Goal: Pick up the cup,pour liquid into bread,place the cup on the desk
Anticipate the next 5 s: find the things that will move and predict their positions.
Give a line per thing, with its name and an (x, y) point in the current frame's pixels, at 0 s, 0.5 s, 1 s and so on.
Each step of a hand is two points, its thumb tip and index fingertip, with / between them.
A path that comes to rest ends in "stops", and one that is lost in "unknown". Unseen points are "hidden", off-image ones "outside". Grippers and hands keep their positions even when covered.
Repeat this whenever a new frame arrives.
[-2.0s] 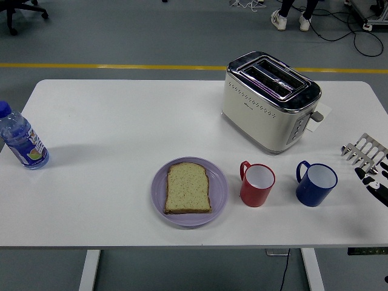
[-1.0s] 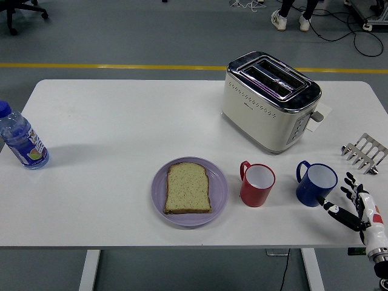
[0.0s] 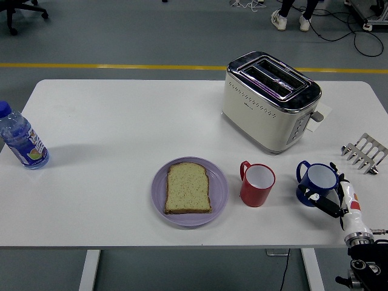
blue mug: (316, 184) (316, 183) (315, 181) (318, 181) (323, 181) (332, 172) (337, 149) (311, 132) (288, 118) (264, 115) (237, 123)
five-fingered robot hand: (300, 186)/(332, 164) (296, 181)/(329, 161) (296, 178)/(330, 159) (299, 178)/(332, 162) (305, 180)/(337, 168) (315, 172)/(347, 162) (318, 149)/(352, 138) (291, 138)/(322, 118) (272, 130)/(292, 100) (253, 131)/(262, 94) (235, 142)/(230, 104)

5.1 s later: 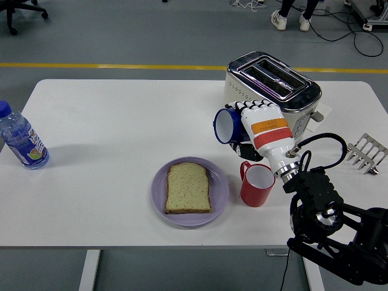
blue mug: (233, 126) (222, 139) (217, 143) (221, 131) (237, 110) (265, 105) (303, 109) (332, 121) (345, 137) (343, 157) (336, 177)
five-fingered robot hand: (232, 144)/(226, 106) (225, 156)/(211, 122) (220, 158)/(206, 125) (222, 148)/(211, 112) (231, 129)/(233, 88) (247, 117)/(270, 84) (282, 113)/(314, 91) (313, 125)/(346, 107) (326, 140)/(360, 127) (325, 158)/(359, 148) (318, 176)/(350, 167)

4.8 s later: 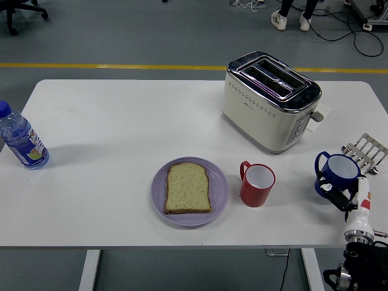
blue mug: (337, 176) (333, 178) (331, 178) (329, 181) stops
five-fingered robot hand: (319, 175)/(352, 166) (316, 178)/(348, 167) (314, 178)/(345, 165) (311, 179)/(341, 158) (313, 180)/(348, 155) (314, 168)/(352, 140) (312, 146)/(353, 114) (348, 120)/(375, 107) (380, 123)/(382, 114) (386, 132)/(371, 120) (387, 138)/(367, 124)

